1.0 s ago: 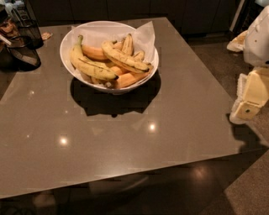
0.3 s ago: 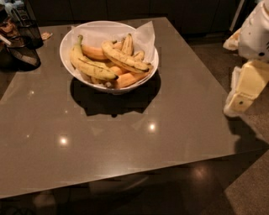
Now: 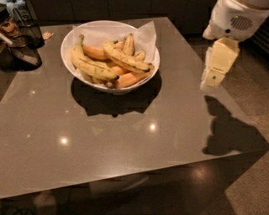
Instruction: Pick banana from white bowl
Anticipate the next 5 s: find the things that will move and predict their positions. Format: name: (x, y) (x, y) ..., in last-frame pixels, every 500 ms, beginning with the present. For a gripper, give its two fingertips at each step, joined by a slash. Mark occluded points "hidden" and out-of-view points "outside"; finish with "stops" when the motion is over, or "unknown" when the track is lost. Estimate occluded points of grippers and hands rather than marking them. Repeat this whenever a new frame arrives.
robot gripper: (206, 89)/(208, 66) (197, 81)/(200, 60) (178, 68)/(180, 47) (169, 64)/(171, 44) (160, 60)/(162, 40) (150, 57)/(153, 38) (138, 56)/(142, 37) (127, 55)/(131, 36) (119, 54)/(124, 37) (118, 58)/(123, 41) (115, 63)/(120, 46)

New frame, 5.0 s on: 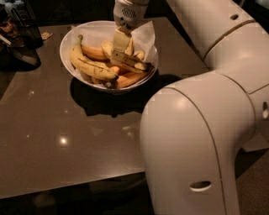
yellow spotted banana: (124, 58) (124, 58) (124, 58) (124, 57) (122, 56) (125, 49) (125, 47) (123, 46) (126, 49) (124, 53) (124, 59)
robot gripper: (115, 63)/(120, 46) (117, 64)/(122, 47) (118, 65)/(124, 48) (120, 66)/(125, 50) (121, 66)/(124, 54) (124, 60)/(126, 48) (126, 60)/(127, 46) (124, 60)/(125, 46) (128, 65)/(127, 48) (127, 69)/(126, 52) (126, 77)/(125, 57)

